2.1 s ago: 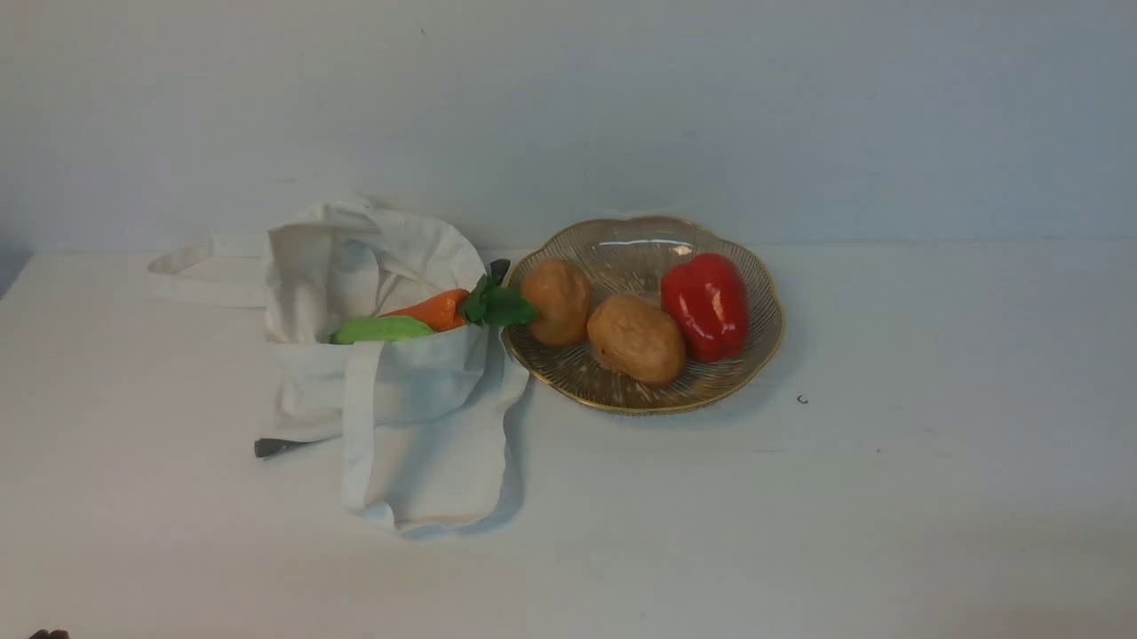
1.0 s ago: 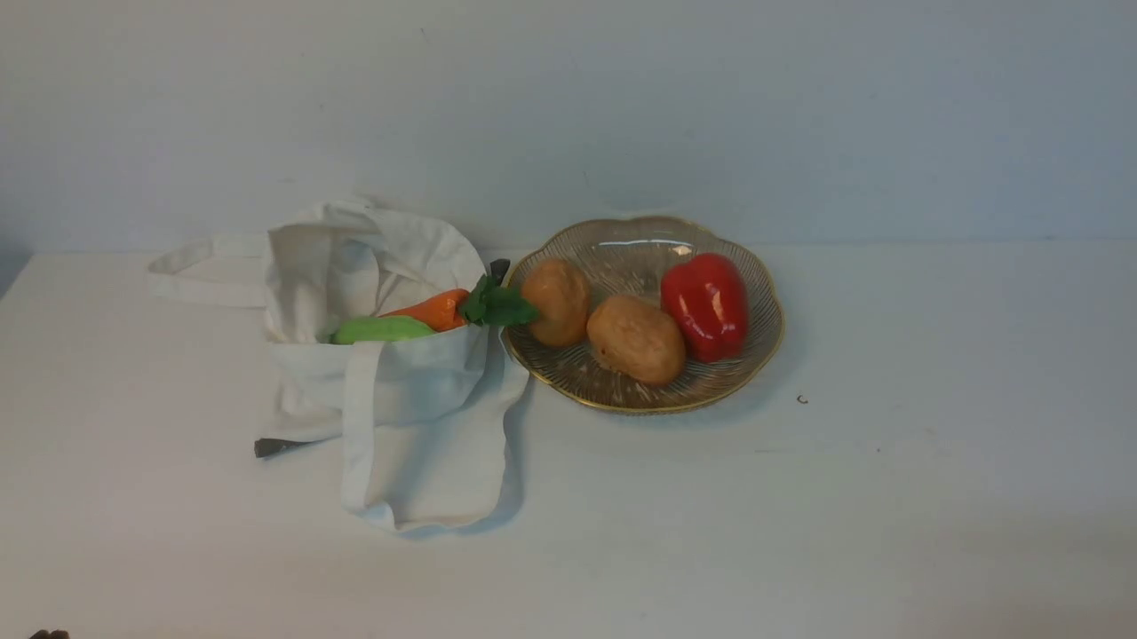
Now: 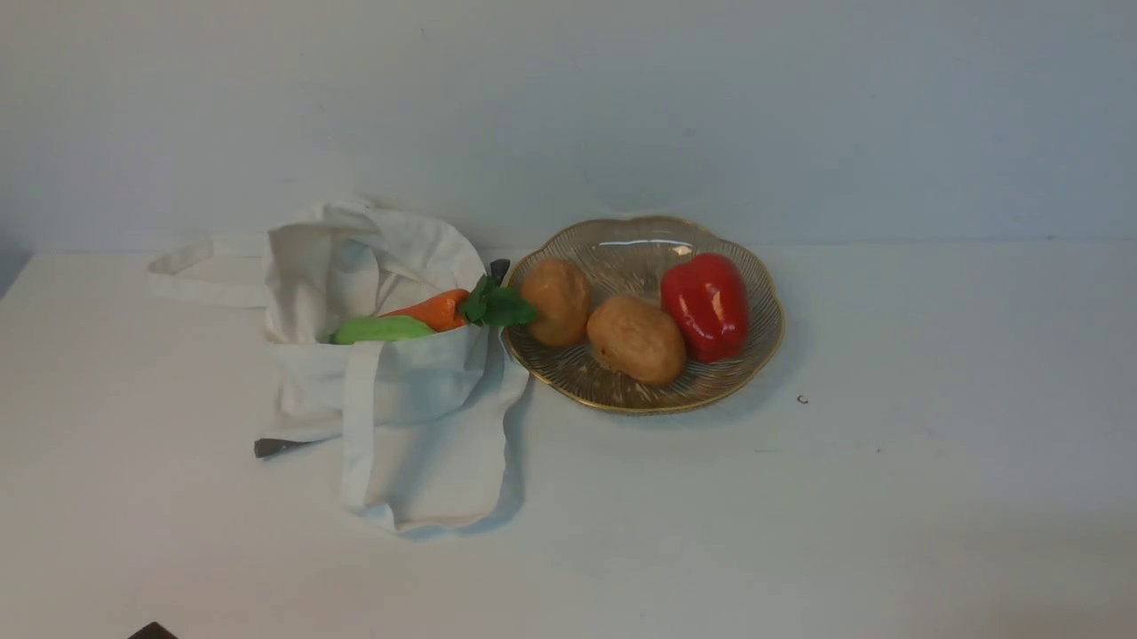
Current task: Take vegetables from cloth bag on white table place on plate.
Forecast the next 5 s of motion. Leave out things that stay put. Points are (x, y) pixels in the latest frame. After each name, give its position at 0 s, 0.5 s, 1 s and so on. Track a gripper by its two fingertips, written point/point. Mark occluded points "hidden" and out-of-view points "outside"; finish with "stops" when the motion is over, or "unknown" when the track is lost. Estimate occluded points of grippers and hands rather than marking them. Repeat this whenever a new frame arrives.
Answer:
green cucumber: (380, 332) (380, 332) (380, 332) (380, 332) (377, 331) (369, 329) (369, 328) (371, 327) (387, 247) (473, 202) (626, 220)
robot's left gripper: outside (157, 602)/(157, 602) (187, 463)/(187, 462) (262, 293)/(307, 291) (364, 315)/(406, 342) (368, 327)/(411, 360) (344, 319)/(407, 314) (348, 358)/(403, 338) (357, 360)/(401, 354) (458, 179)/(507, 175) (623, 256)/(666, 258)

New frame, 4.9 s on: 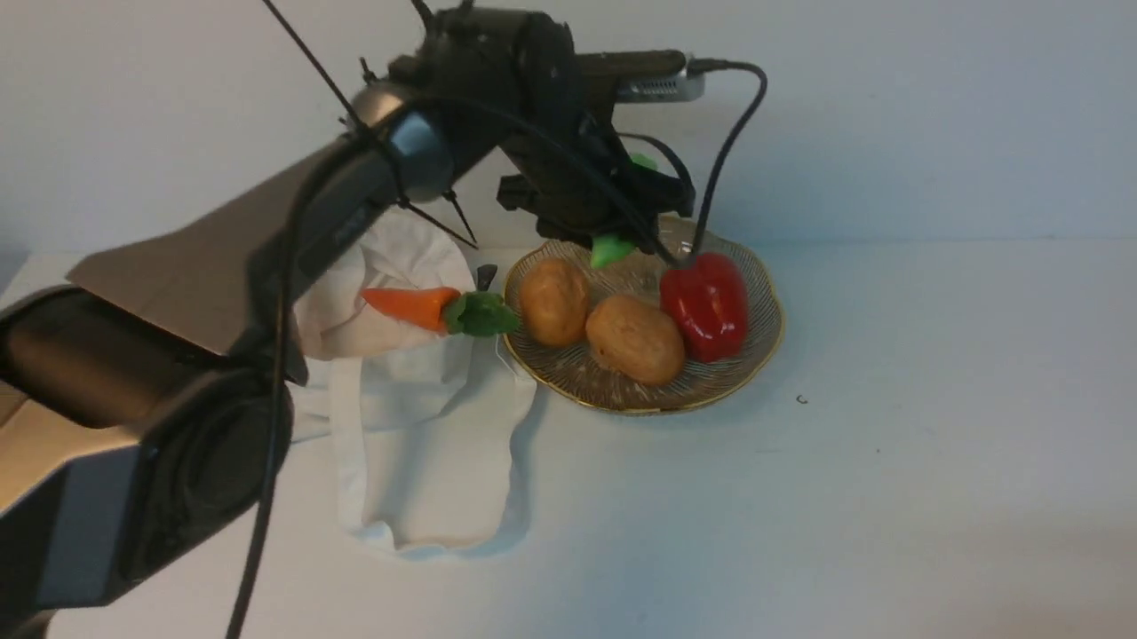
green cucumber: (625, 209) (627, 261) (629, 272) stops
robot's left gripper: (611, 244)/(654, 246) (609, 284)/(674, 289) (615, 34)/(623, 36) outside (206, 387)/(206, 387) (142, 533)/(142, 533) (178, 604)/(178, 604) (75, 614)/(75, 614) outside stops

